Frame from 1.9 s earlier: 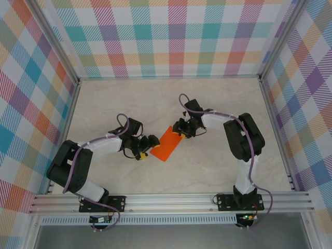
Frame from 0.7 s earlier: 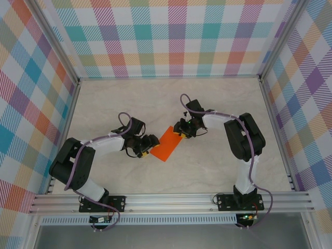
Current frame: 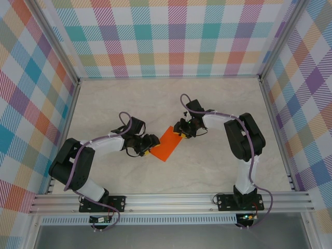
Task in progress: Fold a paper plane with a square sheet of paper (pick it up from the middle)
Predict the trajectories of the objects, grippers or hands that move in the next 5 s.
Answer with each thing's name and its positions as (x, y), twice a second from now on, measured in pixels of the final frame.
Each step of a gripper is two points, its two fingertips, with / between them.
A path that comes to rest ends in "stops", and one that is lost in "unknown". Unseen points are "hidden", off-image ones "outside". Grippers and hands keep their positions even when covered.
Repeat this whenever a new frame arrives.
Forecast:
robot's left gripper: (151, 151)/(159, 145) (157, 150)/(161, 147) (160, 146)/(162, 145) (157, 148)/(160, 146) (158, 149)/(161, 147) (162, 149)/(165, 147) (162, 148)/(166, 145) (164, 146)/(164, 146) stops
robot's right gripper: (174, 133)/(179, 136) (174, 133)/(179, 136) (174, 133)/(178, 135) (169, 140)/(172, 141) (170, 141)/(173, 142) (170, 140)/(173, 142) (168, 136)/(172, 139) (165, 140)/(169, 142) (165, 145)/(168, 147) (167, 147)/(167, 147) (171, 148)/(171, 148)

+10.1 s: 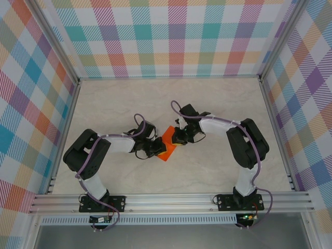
robot's left gripper: (166, 152)/(166, 152) (166, 151)/(166, 151) (167, 144)/(167, 144) (165, 147)/(165, 147) (163, 142)/(163, 142) (155, 135)/(155, 135) (163, 139)/(163, 139) (164, 142)/(164, 142) stops
robot's right gripper: (173, 144)/(173, 144) (172, 148)/(172, 148) (173, 148)/(173, 148) (173, 148)/(173, 148) (173, 148)/(173, 148) (173, 148)/(173, 148) (173, 148)/(173, 148) (173, 148)/(173, 148) (172, 142)/(172, 142) (163, 149)/(164, 149) (162, 155)/(162, 155)

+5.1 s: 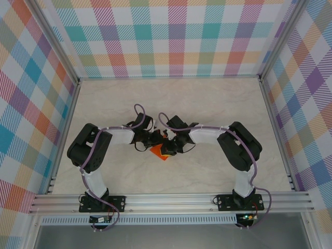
robot's left gripper: (163, 143)/(163, 143) (163, 143)/(163, 143) (163, 142)/(163, 142) (163, 142)/(163, 142) (163, 142)/(163, 142) (163, 142)/(163, 142) (162, 143)/(162, 143) (163, 149)/(163, 149) stops
robot's right gripper: (162, 155)/(162, 155) (163, 156)/(163, 156) (163, 157)/(164, 157) (167, 163)/(167, 163) (165, 155)/(165, 155) (164, 155)/(165, 155) (165, 156)/(165, 156) stops

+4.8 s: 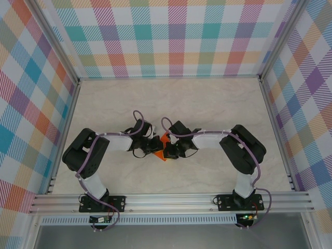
robot's left gripper: (164, 149)/(164, 149) (164, 148)/(164, 148) (165, 146)/(165, 146) (165, 136)/(165, 136) (157, 124)/(157, 124) (154, 138)/(154, 138) (165, 140)/(165, 140) (166, 142)/(166, 142) stops
robot's right gripper: (164, 158)/(164, 158) (166, 159)/(166, 159) (166, 159)/(166, 159) (167, 158)/(167, 158) (174, 157)/(176, 157) (170, 147)/(171, 147) (173, 148)/(173, 149) (173, 148)/(173, 149) (173, 148)/(173, 148) (166, 148)/(167, 148) (167, 153)/(167, 153)

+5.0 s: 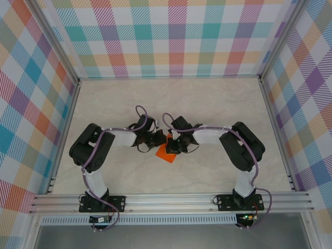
orange folded paper: (171, 145) (171, 145) (171, 145) (171, 144) (171, 144) (169, 142) (160, 133) (150, 125) (138, 121) (156, 132) (157, 134)
robot's left gripper: (167, 142)/(167, 142) (167, 142)/(167, 142) (165, 142)/(168, 140) (160, 144)/(164, 141) (163, 145)/(167, 142) (167, 147)/(170, 145) (172, 142)/(172, 142) (159, 125)/(159, 125) (142, 124)/(142, 124) (157, 136)/(157, 136) (166, 135)/(181, 139)
robot's right gripper: (167, 153)/(167, 153) (172, 161)/(172, 161) (175, 149)/(179, 150) (173, 145)/(177, 146) (176, 145)/(177, 145) (177, 145)/(177, 145) (179, 131)/(189, 134) (190, 122)/(207, 127) (198, 123)/(216, 129) (209, 126)/(227, 134) (205, 122)/(222, 130)

